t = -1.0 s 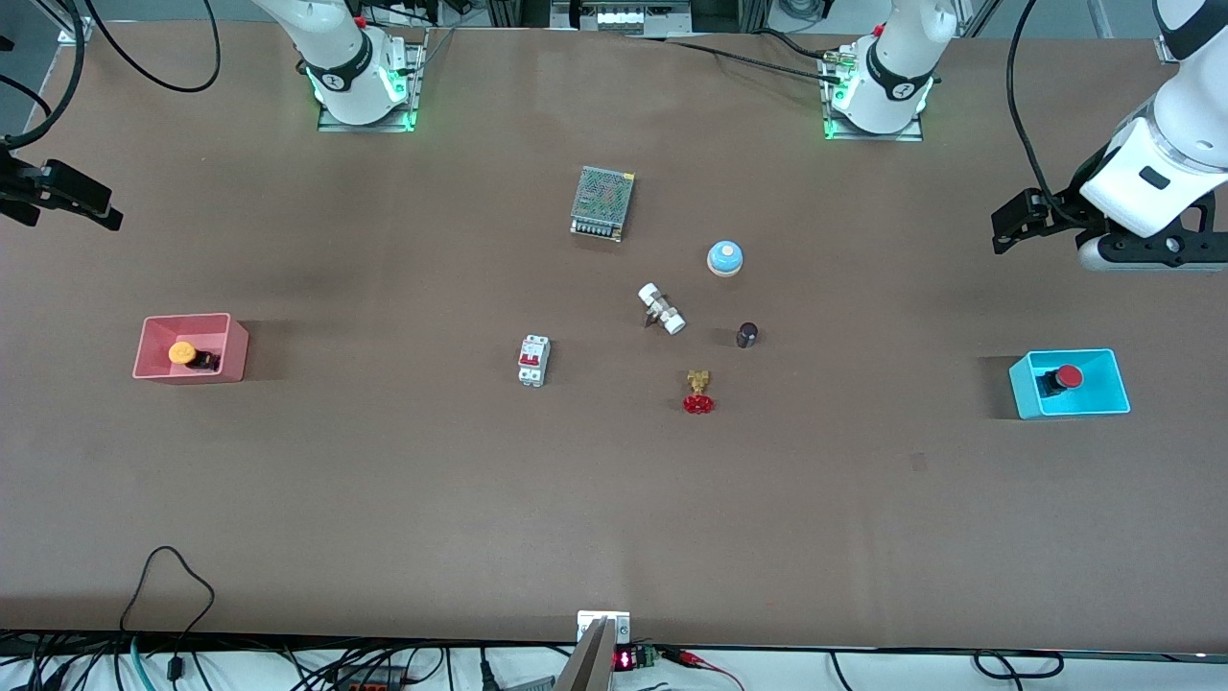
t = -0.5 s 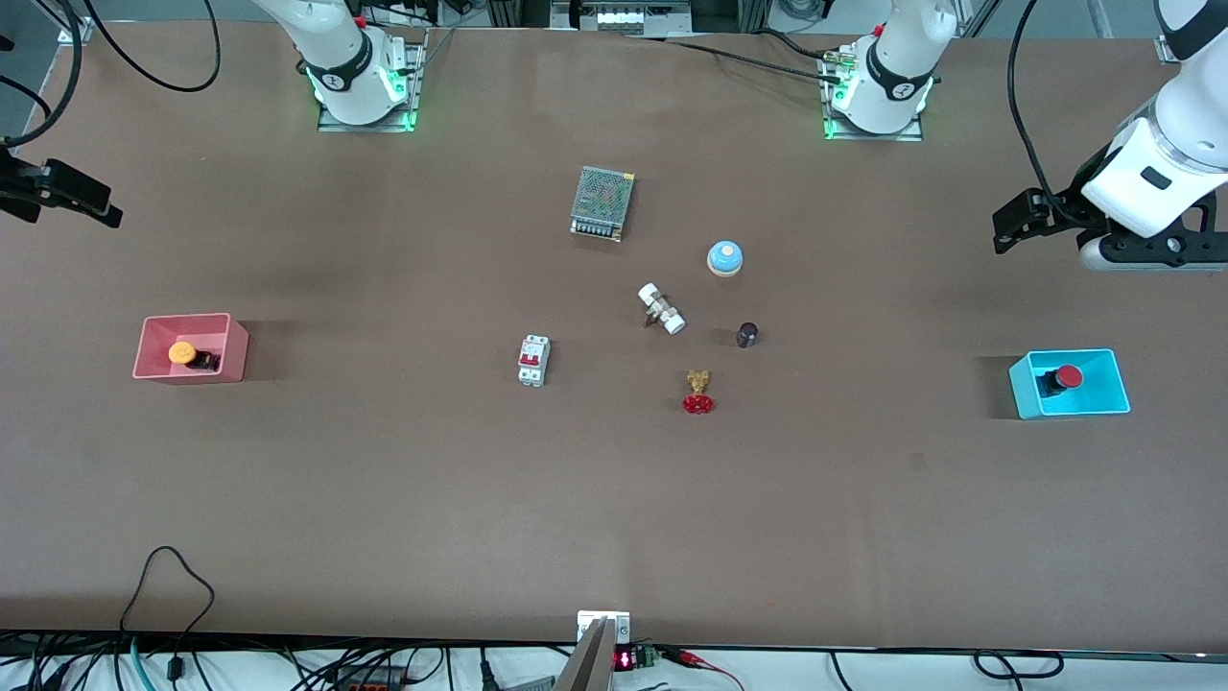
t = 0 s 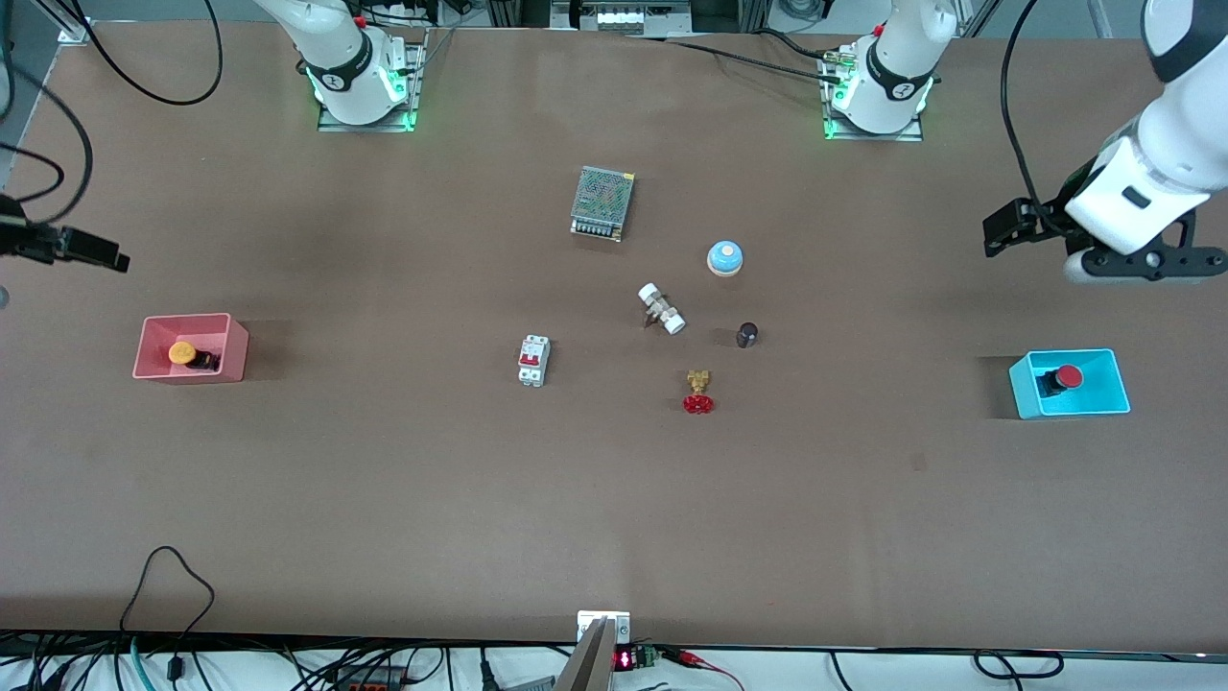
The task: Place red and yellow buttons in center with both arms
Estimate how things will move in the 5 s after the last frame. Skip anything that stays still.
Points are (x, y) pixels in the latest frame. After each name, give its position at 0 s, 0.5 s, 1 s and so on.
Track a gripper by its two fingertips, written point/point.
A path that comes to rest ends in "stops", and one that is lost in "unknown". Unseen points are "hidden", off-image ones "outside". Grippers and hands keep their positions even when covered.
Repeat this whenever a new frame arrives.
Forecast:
red push button: (1061, 380) (1061, 380) (1061, 380) (1061, 380) (1061, 380) (1070, 377) (1086, 371) (1102, 365) (986, 362) (860, 360) (815, 362)
robot's left gripper: (989, 252)/(1063, 251) (1048, 303)/(1121, 301) (1076, 363)/(1143, 366) (1061, 387)/(1119, 390) (1049, 384)/(1101, 386) (1043, 387)/(1086, 388) (1056, 391)/(1077, 393) (1097, 374)/(1121, 378) (999, 368)/(1022, 372) (851, 367)/(872, 368) (805, 373)/(824, 372)
robot's right gripper: (56, 261)/(123, 268) (96, 323)/(157, 326) (136, 351)/(192, 349) (147, 353)/(201, 350) (154, 352)/(207, 349) (161, 351)/(207, 348) (169, 351)/(205, 349) (170, 352)/(205, 349) (175, 352)/(205, 350) stops

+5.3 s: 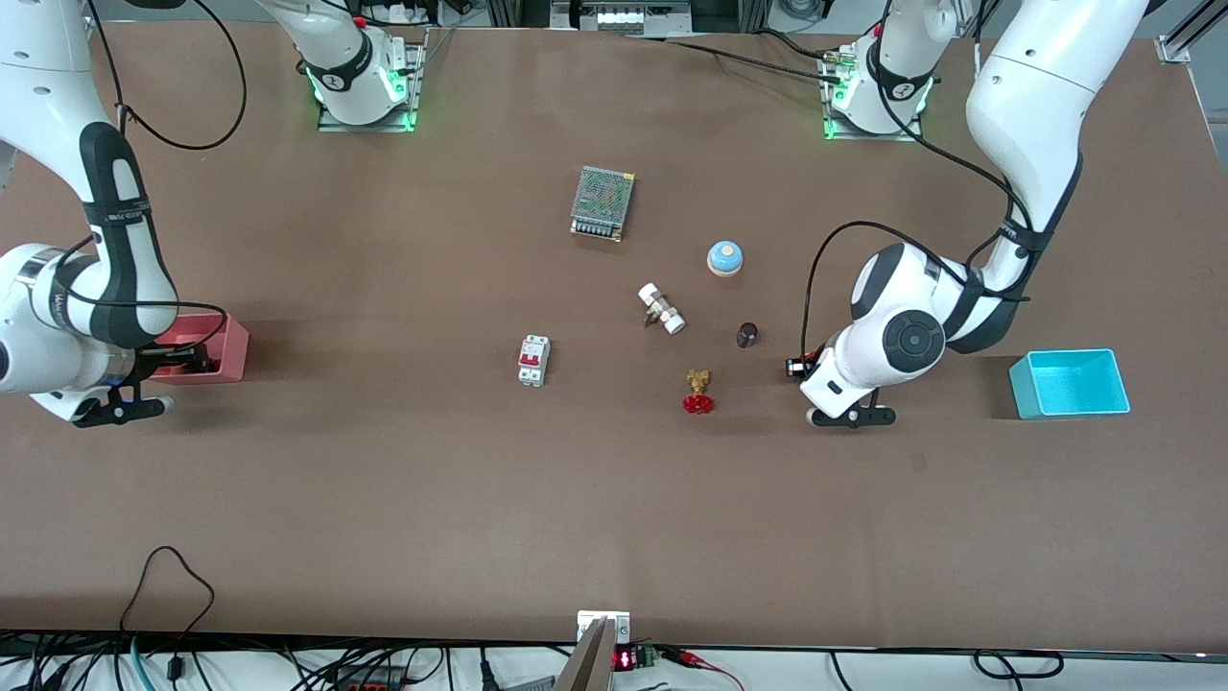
yellow push button: (190, 357) (158, 348) (336, 349) (370, 362) (404, 374) (419, 380) stops
robot's left gripper: (799, 373)/(818, 373) (785, 373)/(832, 371) (789, 380)/(840, 378) (843, 370)/(902, 365) (906, 307)/(976, 302) (986, 275)/(1064, 276) (999, 250)/(1077, 254) stops
robot's right gripper: (177, 359)/(198, 356) (131, 341)/(156, 337) (312, 345)/(336, 346) (385, 361)/(407, 365) (406, 374)/(426, 378) (395, 374)/(437, 382) (338, 373)/(395, 385) (265, 315)/(329, 326) (48, 263)/(120, 268) (43, 240)/(121, 242) (61, 206)/(134, 209)

